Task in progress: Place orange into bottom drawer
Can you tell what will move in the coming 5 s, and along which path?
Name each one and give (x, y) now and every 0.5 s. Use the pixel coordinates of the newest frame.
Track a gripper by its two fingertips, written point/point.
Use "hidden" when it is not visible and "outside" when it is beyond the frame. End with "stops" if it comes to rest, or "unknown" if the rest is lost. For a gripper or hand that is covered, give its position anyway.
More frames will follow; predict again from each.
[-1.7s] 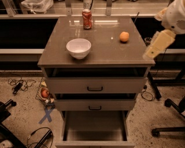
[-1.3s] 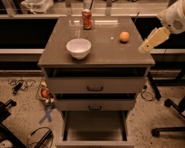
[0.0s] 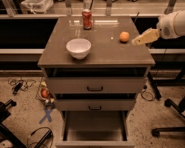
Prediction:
orange: (124, 37) (124, 37) (124, 37) (124, 37) (124, 37) (124, 37) (124, 37) (123, 37) (123, 31) (126, 22) (136, 14)
robot gripper: (133, 43)/(159, 18) (125, 36)/(146, 22) (118, 33)/(133, 26) (113, 34)/(127, 28) (112, 37)/(125, 32) (112, 39)/(124, 34) (113, 39)/(123, 34) (114, 39)/(121, 34) (115, 34)/(121, 29) (119, 25)/(124, 20) (127, 18)/(134, 12)

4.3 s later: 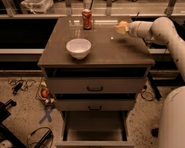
orange: (123, 26) (133, 16) (139, 22) (142, 39) (138, 65) (135, 68) (125, 84) (118, 102) (115, 114) (112, 115) (107, 118)
robot gripper: (116, 29)/(121, 24) (124, 19)/(131, 14) (130, 26)/(138, 19) (132, 44)/(140, 34) (128, 71)/(135, 60) (125, 74)/(133, 63) (116, 89)/(123, 79) (111, 106)/(115, 96) (109, 118)/(112, 109) (105, 119)/(109, 110) (101, 122)/(105, 113)

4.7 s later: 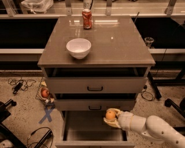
orange: (110, 115) (105, 119) (100, 123) (96, 125) (94, 125) (92, 124) (89, 123) (87, 122) (86, 123) (86, 124) (86, 125)
robot gripper: (104, 119)/(108, 110) (100, 123)/(103, 114) (96, 127)/(98, 119) (92, 129)/(95, 121) (90, 128)/(93, 120) (88, 127)/(91, 120) (85, 126)/(88, 119) (83, 126)/(85, 118) (82, 127)/(84, 119) (82, 128)/(84, 120) (82, 128)/(84, 121)

